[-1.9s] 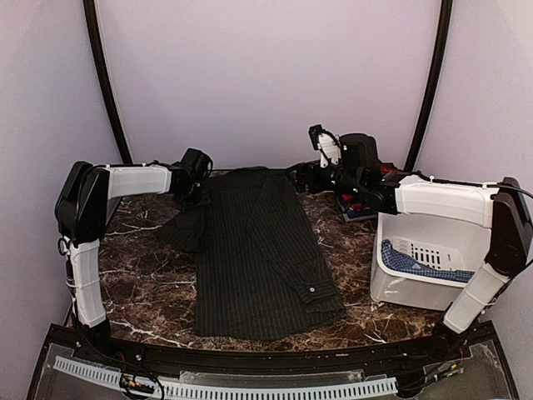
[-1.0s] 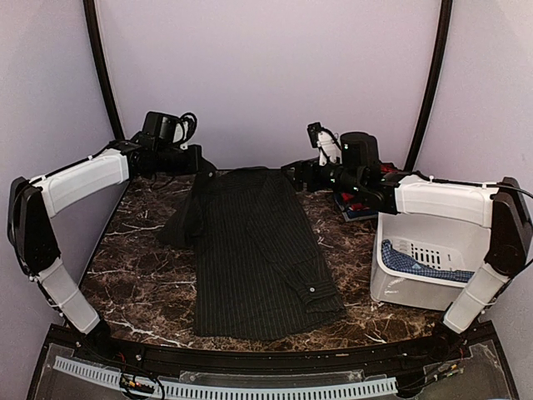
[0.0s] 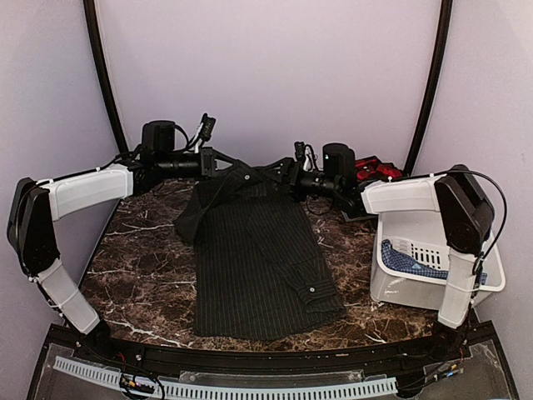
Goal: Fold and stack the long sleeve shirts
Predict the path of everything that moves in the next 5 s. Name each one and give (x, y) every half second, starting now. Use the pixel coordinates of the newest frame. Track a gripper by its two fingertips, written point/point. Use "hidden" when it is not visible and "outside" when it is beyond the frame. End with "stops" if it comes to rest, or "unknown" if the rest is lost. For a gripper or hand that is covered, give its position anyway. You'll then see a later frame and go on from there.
robot's left gripper: (238, 165)/(239, 165) (249, 171)/(249, 171) (257, 188)/(257, 188) (265, 200)/(265, 200) (266, 206)/(266, 206) (262, 206)/(270, 208) (247, 208)/(255, 208) (231, 214)/(239, 212) (209, 230)/(219, 226) (188, 270)/(199, 264) (193, 311)/(202, 306)
robot's right gripper: (261, 172)/(271, 186) (260, 174)/(265, 195) (259, 184)/(264, 201) (260, 198)/(266, 210) (262, 207)/(262, 207) (268, 209)/(268, 209) (272, 233)/(283, 234) (268, 243)/(280, 240) (266, 252)/(267, 252) (263, 208)/(263, 208) (280, 160)/(280, 160)

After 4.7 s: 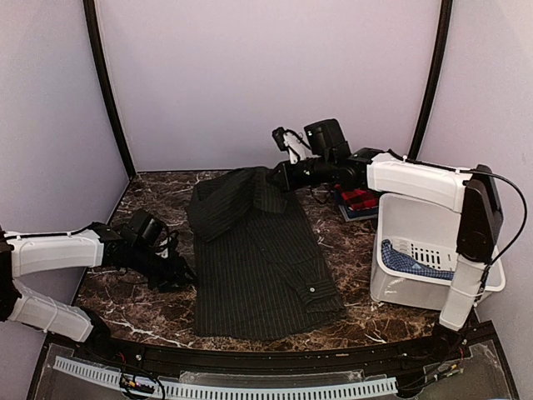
dark pinstriped long sleeve shirt: (258, 257) (260, 252) (260, 248) (260, 248) (256, 243) (257, 238) (270, 235) (271, 236) (272, 238) (271, 246) (269, 253)
robot's left gripper: (187, 288)/(198, 281) (194, 320)/(202, 316) (194, 333)/(200, 331) (190, 329)/(200, 326) (184, 311)/(185, 311) (188, 284)/(189, 284) (217, 288)/(217, 288) (238, 298)/(239, 298) (240, 308)/(240, 308) (244, 304)/(254, 304) (243, 232)/(252, 228)
robot's right gripper: (268, 179)/(268, 179) (280, 154)/(280, 154) (283, 140)/(283, 140) (285, 138)/(285, 138) (289, 133)/(289, 133) (308, 129)/(308, 129) (333, 118)/(333, 118) (338, 125)/(338, 125) (336, 110)/(336, 110) (327, 136)/(327, 136) (298, 167)/(298, 167)

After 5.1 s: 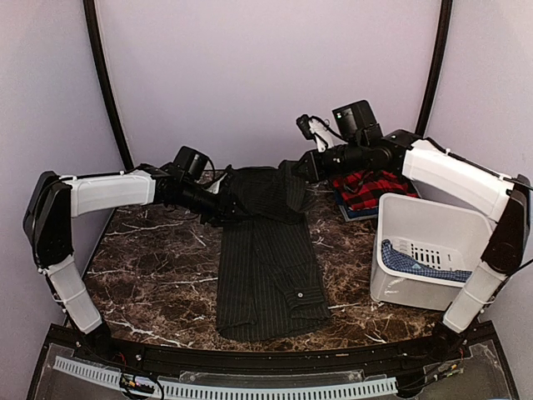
dark pinstriped long sleeve shirt: (268, 254) (268, 256) (267, 255) (266, 255) (263, 252) (259, 251) stops
robot's left gripper: (242, 223)/(251, 218) (228, 191)/(237, 187) (225, 179)/(235, 177) (229, 177)/(230, 176) (216, 179)/(217, 179) (211, 182)/(212, 182) (207, 183)/(208, 182) (201, 183)/(209, 178) (197, 178)/(207, 171) (206, 219)/(216, 212) (205, 260)/(216, 255)
robot's right gripper: (292, 172)/(292, 172) (278, 196)/(278, 196) (282, 203)/(282, 203) (283, 205)/(283, 205) (279, 242)/(279, 242) (273, 226)/(273, 226) (269, 183)/(269, 183) (245, 242)/(245, 242) (224, 259)/(232, 254) (250, 235)/(260, 233) (266, 217)/(276, 219)

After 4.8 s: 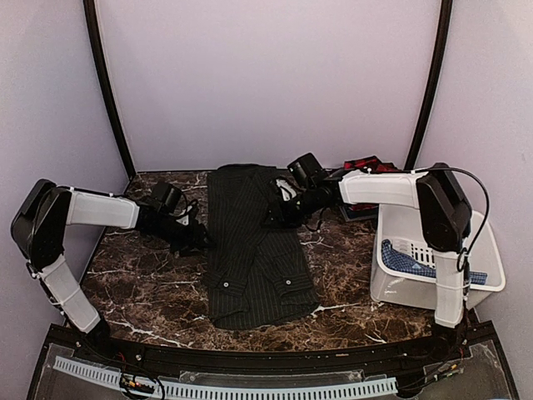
robot's left gripper: (205, 252)/(216, 246) (203, 270)/(214, 265) (206, 279)/(213, 276) (210, 279)/(211, 279) (218, 275)/(218, 275) (217, 289)/(218, 289) (215, 292)/(216, 291) (205, 266)/(215, 263) (240, 227)/(249, 223) (235, 218)/(243, 214) (231, 227)/(239, 223)
robot's right gripper: (262, 225)/(272, 226) (268, 222)/(278, 225) (267, 217)/(272, 220) (268, 217)/(268, 217) (269, 211)/(269, 211) (271, 219)/(271, 219) (272, 220)/(278, 221) (272, 216)/(279, 216) (277, 251)/(284, 249) (278, 275)/(286, 271) (270, 295)/(276, 290)

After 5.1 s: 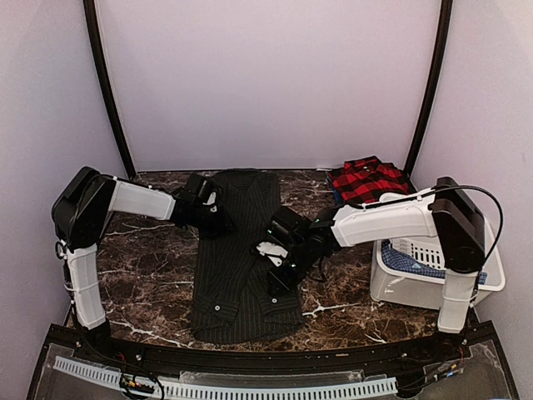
robot's left gripper: (229, 233)/(237, 229) (235, 193)/(243, 189) (234, 199)/(240, 196) (235, 194)/(241, 190) (243, 177)/(248, 173) (257, 195)/(262, 192) (257, 197)/(262, 194) (256, 197)/(260, 193) (250, 177)/(257, 171) (230, 179)/(238, 172) (208, 246)/(219, 240)
robot's right gripper: (270, 294)/(276, 288) (257, 218)/(258, 218) (257, 223)/(258, 223) (266, 218)/(266, 219) (271, 217)/(272, 217) (263, 205)/(264, 205) (252, 215)/(253, 215) (262, 221)/(262, 221) (264, 214)/(268, 214) (268, 214)/(278, 214) (287, 262)/(299, 261)

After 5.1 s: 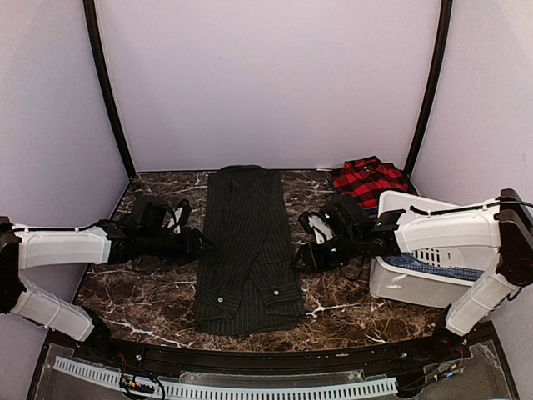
dark pinstriped long sleeve shirt: (247, 253) (247, 253) (247, 253) (247, 253) (247, 253) (247, 250) (247, 237) (247, 213) stops
robot's left gripper: (205, 254)/(216, 248) (191, 284)/(202, 278) (187, 300)/(198, 293) (194, 304)/(202, 299) (201, 304)/(205, 301) (208, 295)/(208, 295) (206, 259)/(206, 259) (213, 227)/(214, 226) (214, 229)/(214, 229) (212, 225)/(212, 224) (206, 229)/(213, 216)
robot's right gripper: (291, 267)/(302, 265) (294, 284)/(304, 283) (294, 297)/(304, 296) (293, 299)/(300, 299) (292, 297)/(295, 297) (288, 290)/(288, 290) (282, 245)/(282, 245) (276, 213)/(276, 213) (282, 215)/(282, 215) (284, 215)/(284, 215) (280, 206)/(290, 212)

